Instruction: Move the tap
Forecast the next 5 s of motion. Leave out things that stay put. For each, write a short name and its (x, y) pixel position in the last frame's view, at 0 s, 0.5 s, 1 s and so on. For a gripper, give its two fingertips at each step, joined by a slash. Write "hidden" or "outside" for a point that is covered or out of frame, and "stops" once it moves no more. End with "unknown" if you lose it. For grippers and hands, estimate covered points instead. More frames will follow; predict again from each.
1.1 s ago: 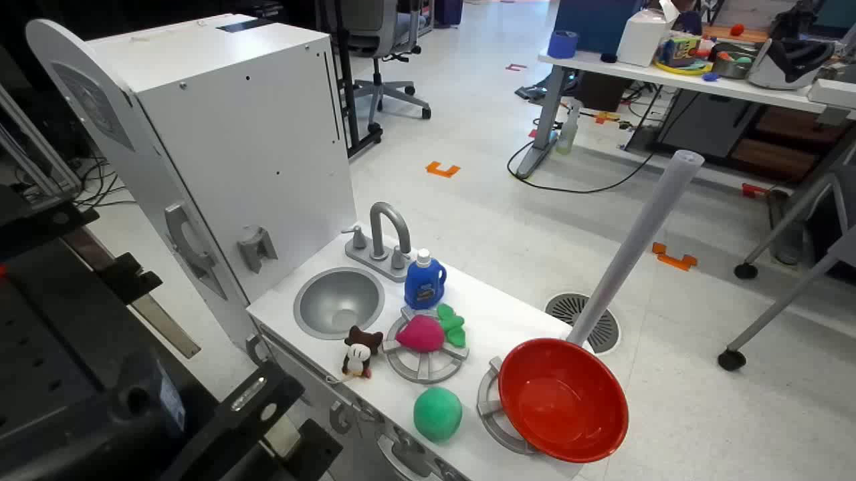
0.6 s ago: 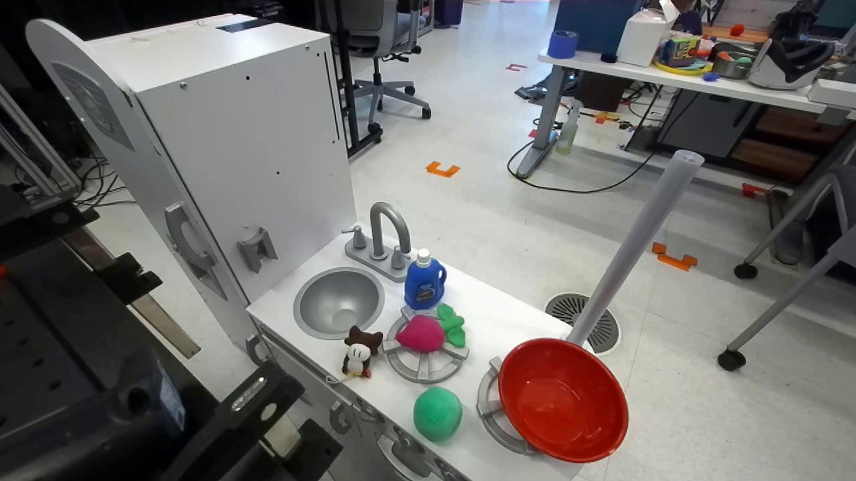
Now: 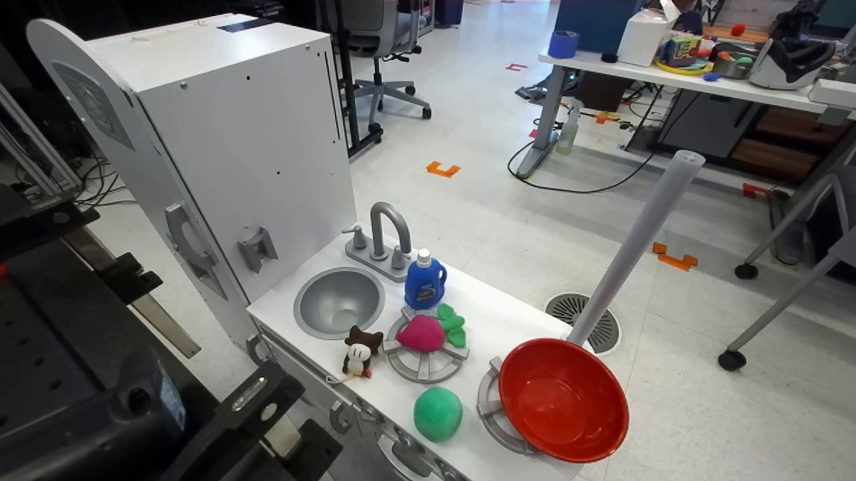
gripper: outside (345, 13)/(292, 60) (456, 215)/(408, 210) (479, 264)/(436, 248) (445, 250)/(398, 244) (425, 267)/(373, 270) (406, 249)/(354, 256) (404, 223)/(352, 234) (418, 214)/(370, 227) (423, 229)/(378, 242) (412, 246)/(367, 259)

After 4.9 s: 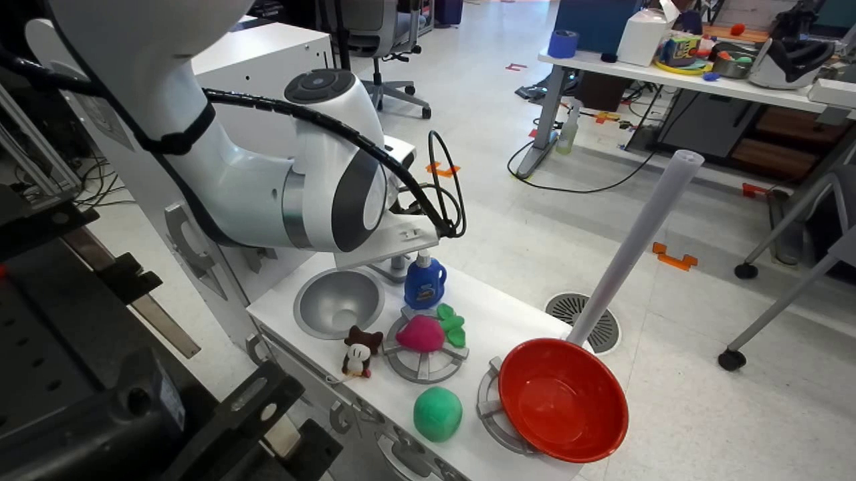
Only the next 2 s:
grey toy tap: (385, 232) (376, 233) (368, 232) stops
gripper: (415, 242)/(369, 255) (394, 257)/(347, 270) (359, 268)/(307, 279) (353, 269)/(297, 277) (381, 203)/(322, 195)

